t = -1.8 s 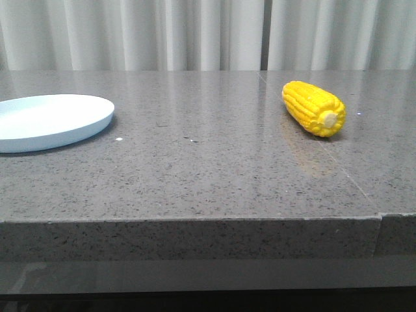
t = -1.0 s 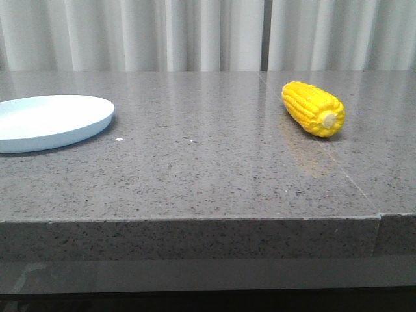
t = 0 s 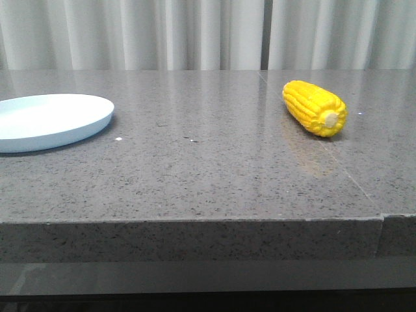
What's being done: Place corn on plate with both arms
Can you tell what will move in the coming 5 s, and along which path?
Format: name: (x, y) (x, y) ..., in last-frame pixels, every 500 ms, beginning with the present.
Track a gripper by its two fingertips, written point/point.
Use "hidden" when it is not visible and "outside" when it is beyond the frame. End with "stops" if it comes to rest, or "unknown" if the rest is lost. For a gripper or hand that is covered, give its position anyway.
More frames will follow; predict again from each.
light blue plate: (38, 123) (38, 123) (38, 123) (38, 123) (38, 123) (38, 123) (40, 123) (58, 115) (134, 104) (177, 113) (182, 123)
robot's left gripper: outside outside outside outside outside outside outside outside (78, 37)/(79, 37) (126, 81)/(130, 80) (60, 2)/(80, 1)

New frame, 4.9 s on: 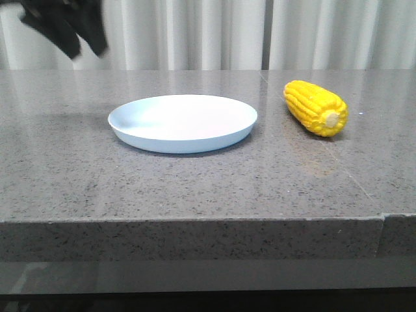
yellow corn cob: (315, 109) (315, 109) (315, 109) (315, 109) (315, 109) (315, 109) (315, 109) (314, 108) (285, 64) (247, 54) (218, 86)
robot's left gripper: (78, 19)/(99, 17) outside outside outside outside stops
robot's right gripper: outside outside outside outside outside outside (299, 63)/(342, 76) (289, 94)/(320, 102) (284, 38)/(310, 50) (175, 52)/(203, 70) (172, 90)/(202, 108)

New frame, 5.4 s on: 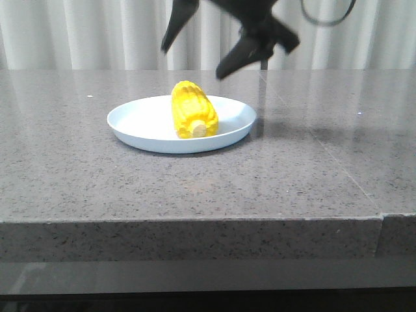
robot's right gripper: (173, 39)/(214, 65) (284, 17)/(284, 18) outside outside outside outside stops

